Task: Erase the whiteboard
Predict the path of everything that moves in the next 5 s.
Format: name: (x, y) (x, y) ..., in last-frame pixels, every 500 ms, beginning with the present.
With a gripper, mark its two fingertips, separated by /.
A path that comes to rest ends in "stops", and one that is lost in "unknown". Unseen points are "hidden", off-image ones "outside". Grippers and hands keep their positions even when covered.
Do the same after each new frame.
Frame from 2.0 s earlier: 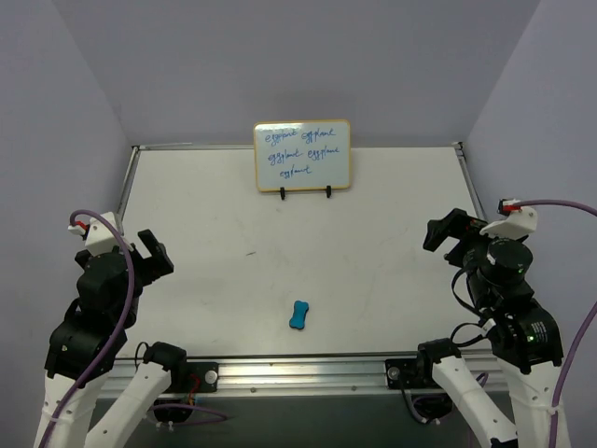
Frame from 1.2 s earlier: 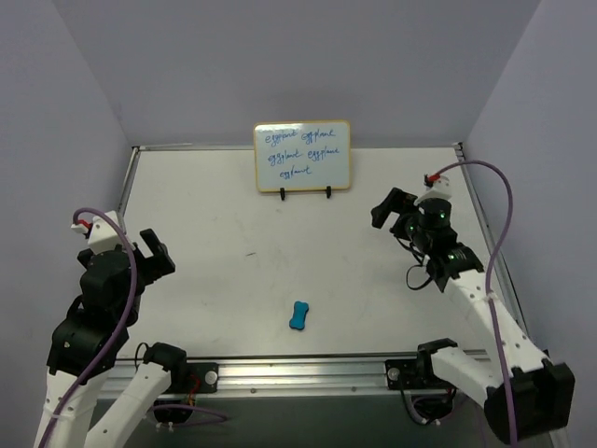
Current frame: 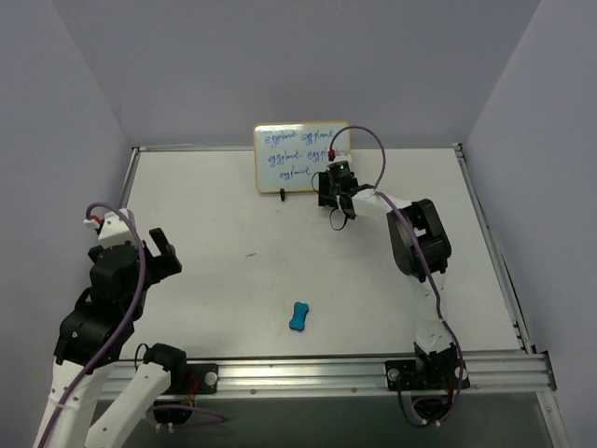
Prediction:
yellow-framed whiteboard: (302, 156) (302, 156) (307, 165) (310, 175) (312, 181) stops
wire easel stand: (303, 167) (303, 167) (307, 175) (310, 185) (311, 191) stops
robot's left gripper: (134, 256)/(171, 245) (137, 254)/(175, 245) (139, 252)/(177, 244) (175, 224)/(207, 217) (215, 175)/(233, 168) (249, 172)/(259, 173) (272, 153)/(278, 156) (277, 149)/(281, 150) stops
robot's right gripper: (323, 198)/(339, 197) (324, 193)/(333, 193) (327, 198)/(332, 198) (334, 222)/(341, 222) (331, 225)/(357, 223) (337, 232)/(365, 227) (330, 248)/(356, 241) (325, 254)/(352, 246) stops

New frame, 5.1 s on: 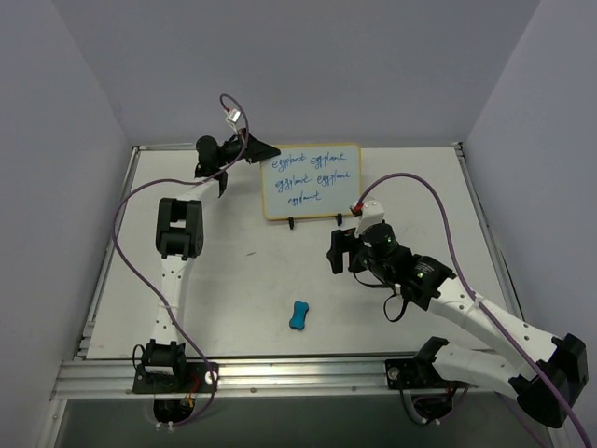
yellow-framed whiteboard: (311, 182) (307, 167) (300, 146) (275, 155) (257, 217) (257, 233) (257, 248) (257, 258) stops
robot's left gripper: (279, 148)/(279, 148) (274, 135)/(274, 135) (263, 112)/(263, 112) (231, 121)/(231, 121) (212, 201)/(212, 201) (219, 241)/(220, 242) (219, 249)/(220, 249) stops
robot's right gripper: (328, 254)/(356, 246) (330, 252)/(358, 245) (331, 250)/(359, 243) (334, 246)/(362, 240) (334, 252)/(362, 245) (306, 269)/(332, 263) (290, 295)/(319, 294) (287, 310)/(309, 309) (292, 313)/(306, 312) stops

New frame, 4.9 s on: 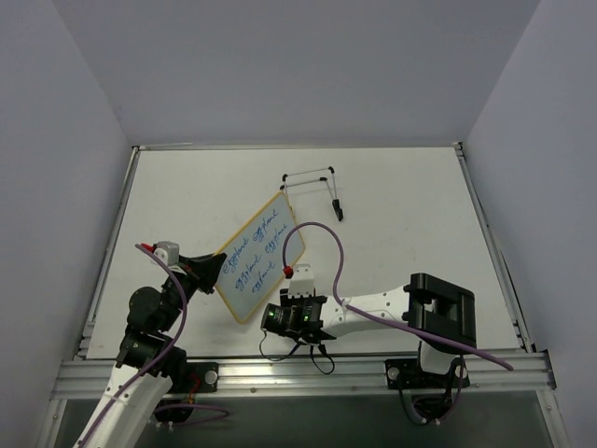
blue bone-shaped eraser: hidden hidden hidden hidden (291, 239) (250, 250) (241, 264) (237, 278) (238, 270) (240, 258) (241, 249)
robot's right gripper: (291, 312)/(303, 311) (290, 313)/(303, 312) (292, 313)/(303, 312) (292, 280)/(303, 278) (282, 240)/(292, 235) (246, 252)/(254, 246) (237, 267)/(246, 261) (233, 281)/(242, 276) (232, 272)/(242, 269) (238, 259)/(248, 255) (235, 250)/(244, 247)

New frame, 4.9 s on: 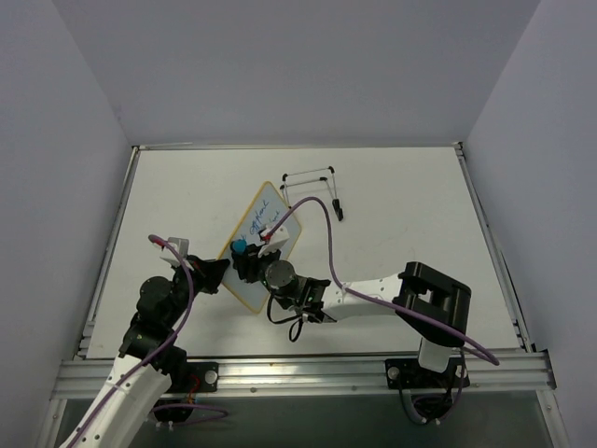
yellow-framed whiteboard: (258, 246) (256, 244) (256, 243) (256, 244) (257, 243) (261, 249) (271, 255) (276, 260) stops
blue bone-shaped eraser: (239, 251) (252, 236) (249, 233) (241, 237) (236, 261) (261, 246) (258, 233) (274, 228) (269, 234) (274, 219) (279, 207)
robot's left gripper: (227, 259)/(227, 259) (227, 258)/(227, 258) (226, 256)/(226, 256) (226, 258)/(226, 258) (227, 258)/(227, 258) (231, 266)/(231, 266) (241, 274)/(242, 274) (244, 280)/(244, 280) stops
robot's right gripper: (235, 251)/(244, 248) (248, 236)/(257, 235) (243, 235)/(252, 233) (235, 240)/(244, 238) (232, 261)/(241, 259) (258, 245)/(266, 243) (252, 231)/(260, 228) (278, 227)/(285, 226) (257, 243)/(265, 241) (268, 222)/(276, 221) (277, 206)/(285, 205)

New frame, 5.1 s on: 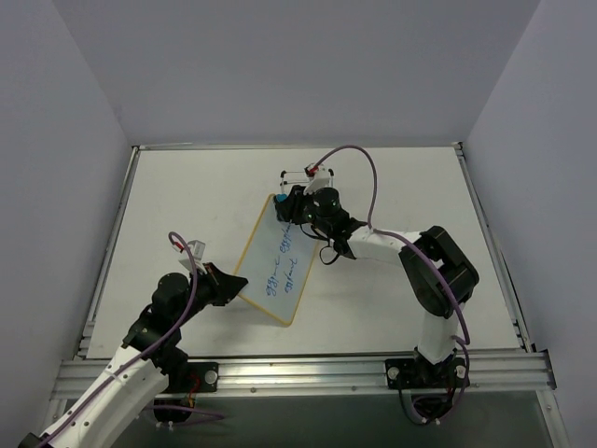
blue bone-shaped eraser: (281, 204) (291, 220) (286, 234) (271, 243) (296, 260) (280, 267) (269, 272) (286, 262) (293, 236) (307, 229) (304, 226)
robot's right gripper: (277, 206)/(285, 205) (288, 222)/(295, 221) (282, 235)/(289, 235) (268, 244)/(276, 243) (303, 259)/(310, 261) (266, 273)/(274, 271) (264, 271)/(272, 270) (282, 265)/(290, 265) (289, 230)/(298, 231) (300, 224)/(307, 224) (303, 226)/(311, 228)

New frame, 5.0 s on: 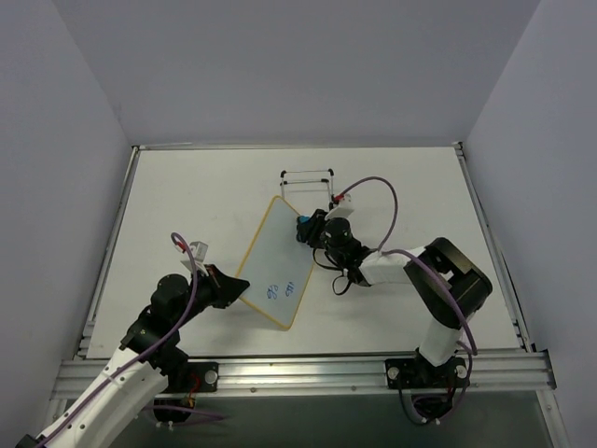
yellow-framed whiteboard: (279, 261) (278, 261) (282, 265) (284, 269) (284, 268) (282, 267) (280, 265) (283, 268) (288, 272) (290, 277) (289, 277)
blue bone-shaped eraser: (303, 226) (276, 229) (269, 272) (262, 291) (263, 291) (282, 293) (297, 294) (303, 279) (323, 261) (345, 229) hidden
robot's right gripper: (299, 226)/(306, 228) (265, 230)/(273, 230) (264, 273)/(272, 273) (253, 293)/(262, 295) (256, 290)/(264, 292) (283, 292)/(291, 295) (294, 295)/(303, 297) (258, 266)/(267, 266) (324, 269)/(331, 271) (358, 212)/(366, 216) (397, 239)/(407, 242)

